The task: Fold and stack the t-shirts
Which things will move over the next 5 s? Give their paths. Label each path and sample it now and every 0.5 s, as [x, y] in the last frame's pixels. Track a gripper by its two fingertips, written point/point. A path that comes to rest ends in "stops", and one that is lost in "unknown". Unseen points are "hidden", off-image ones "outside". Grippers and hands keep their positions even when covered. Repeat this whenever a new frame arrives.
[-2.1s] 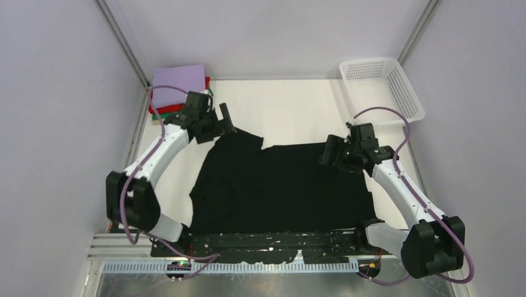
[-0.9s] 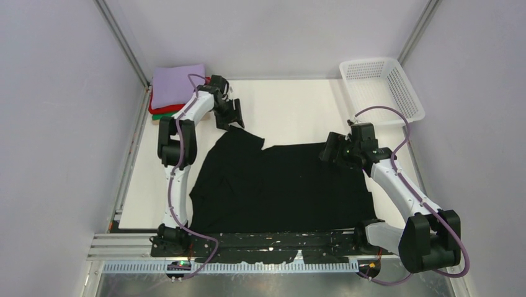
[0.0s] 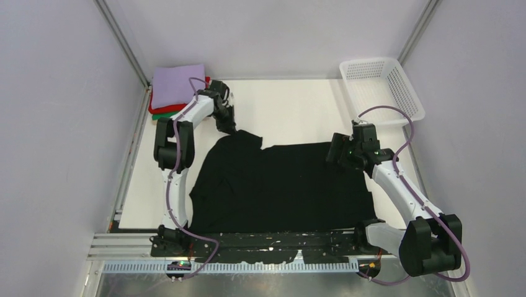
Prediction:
black t-shirt: [278, 185] [279, 187] [280, 188] [280, 188] [280, 189] [281, 192] [283, 195] [283, 199] [283, 201] [283, 202] [285, 194]
robot's left gripper: [238, 135]/[238, 135] [239, 141]/[239, 141] [238, 148]/[238, 148] [236, 146]/[236, 146] [234, 146]/[234, 146] [229, 156]/[229, 156] [220, 168]/[220, 168] [214, 189]/[214, 189] [206, 216]/[214, 212] [210, 207]/[228, 197] [227, 199]/[246, 188]
robot's right gripper: [327, 157]/[349, 163] [334, 137]/[356, 144] [334, 137]/[355, 144] [338, 141]/[351, 145] [346, 145]/[347, 145] [349, 148]/[350, 148] [351, 156]/[351, 157] [352, 166]/[352, 166] [349, 182]/[362, 186] [334, 166]/[356, 172] [316, 174]/[336, 178]

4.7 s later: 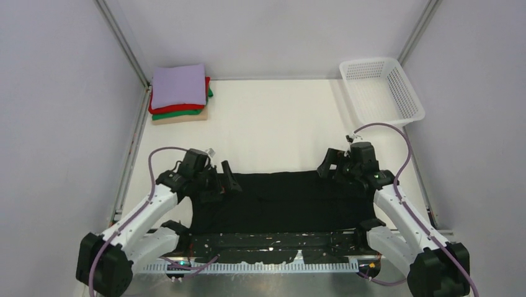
black t-shirt: [283, 202] [288, 186] [292, 175] [295, 169] [292, 164] [284, 162] [284, 162] [284, 162] [276, 154] [270, 148] [270, 148]
robot's left gripper: [223, 199]/[241, 190] [239, 181]/[255, 167] [250, 132]/[263, 116] [269, 126]/[280, 109] [288, 104]/[292, 85] [284, 93]/[289, 76] [251, 89]/[265, 80] [220, 173]/[237, 167] [211, 171]/[230, 165] [215, 182]/[233, 176] [230, 206]/[244, 201]
robot's right gripper: [318, 171]/[339, 174] [314, 175]/[333, 179] [311, 169]/[330, 173] [310, 175]/[329, 179] [280, 188]/[296, 186] [273, 182]/[288, 177] [279, 153]/[298, 147] [273, 167]/[292, 160] [260, 157]/[281, 152] [259, 151]/[280, 147] [284, 175]/[305, 173]

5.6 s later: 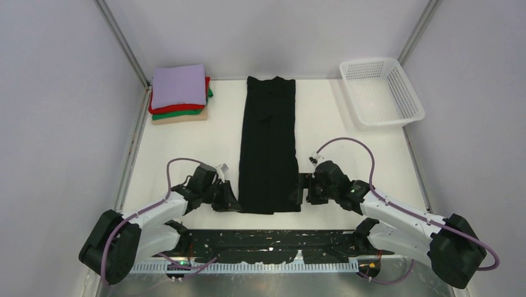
black t-shirt: [270, 148] [270, 147] [270, 146] [270, 143] [270, 133] [270, 127] stops
robot's left gripper: [240, 210]/[242, 209] [241, 209]/[241, 209] [243, 215]/[243, 215] [245, 191]/[245, 191] [245, 152]/[245, 152] [245, 130]/[245, 130] [247, 125]/[247, 125] [238, 127]/[252, 116] [232, 164]/[247, 154] [240, 165]/[245, 161] [243, 165]/[243, 165]
robot's right gripper: [290, 200]/[305, 199] [296, 209]/[298, 209] [295, 215]/[296, 215] [292, 190]/[293, 190] [297, 155]/[298, 155] [294, 135]/[295, 135] [294, 127]/[295, 127] [287, 121]/[303, 127] [296, 154]/[312, 160] [293, 156]/[308, 163] [292, 162]/[299, 166]

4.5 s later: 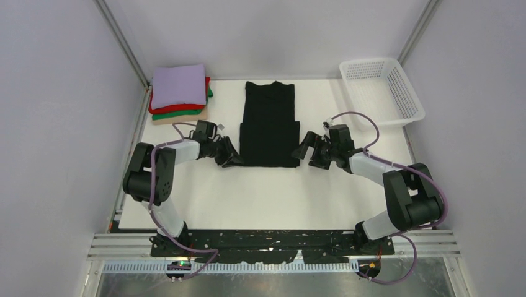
black t-shirt: [270, 126] [270, 126] [270, 127] [267, 151] [265, 160] [264, 153] [262, 146] [263, 138] [265, 132] stops
robot's left gripper: [241, 164]/[244, 162] [243, 165]/[243, 165] [242, 166]/[242, 166] [237, 197]/[237, 197] [231, 188]/[231, 188] [232, 148]/[232, 148] [234, 125]/[234, 125] [244, 107]/[244, 107] [247, 108]/[252, 103] [246, 120]/[260, 108] [251, 142]/[264, 129]
robot's right gripper: [292, 156]/[308, 163] [293, 163]/[298, 166] [296, 168]/[296, 168] [294, 196]/[295, 195] [297, 188]/[297, 187] [297, 154]/[297, 154] [295, 131]/[296, 131] [298, 121]/[298, 121] [296, 115]/[304, 121] [275, 122]/[286, 126] [266, 141]/[276, 148]

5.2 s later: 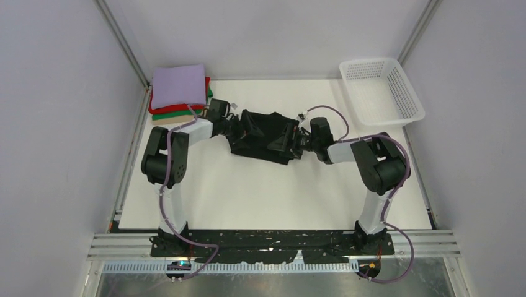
black t-shirt: [264, 137] [265, 168] [265, 169] [267, 169] [263, 163] [239, 138] [219, 110] [203, 91] [194, 71] [180, 78] [176, 84]
robot's left gripper: [250, 147]/[263, 135] [242, 184]/[258, 175] [234, 167]/[254, 162] [239, 167]/[252, 164] [247, 165]/[248, 165] [226, 126]/[227, 126] [201, 90]/[202, 90] [189, 75]/[190, 76] [179, 53]/[180, 53] [164, 65]/[164, 65] [138, 66]/[160, 61]
robot's right gripper: [270, 148]/[280, 154] [276, 184]/[288, 185] [285, 169]/[297, 167] [294, 167]/[307, 167] [297, 167]/[310, 168] [311, 160]/[330, 160] [318, 159]/[339, 160] stops

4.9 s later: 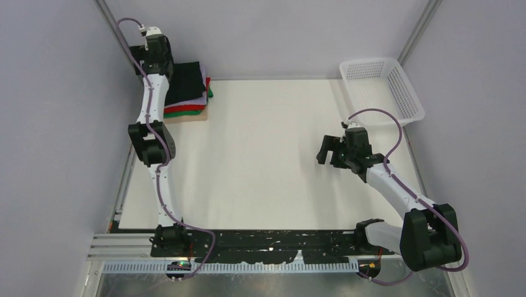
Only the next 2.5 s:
robot's left gripper: [140, 67]/[161, 63] [164, 69]/[184, 62] [190, 83]/[204, 72] [198, 92]/[211, 80] [200, 95]/[218, 87] [192, 166]/[213, 159]
robot's right gripper: [318, 157]/[338, 161] [316, 155]/[336, 159] [315, 156]/[335, 160] [315, 154]/[335, 157] [323, 144]/[344, 147] [334, 151]/[356, 157]

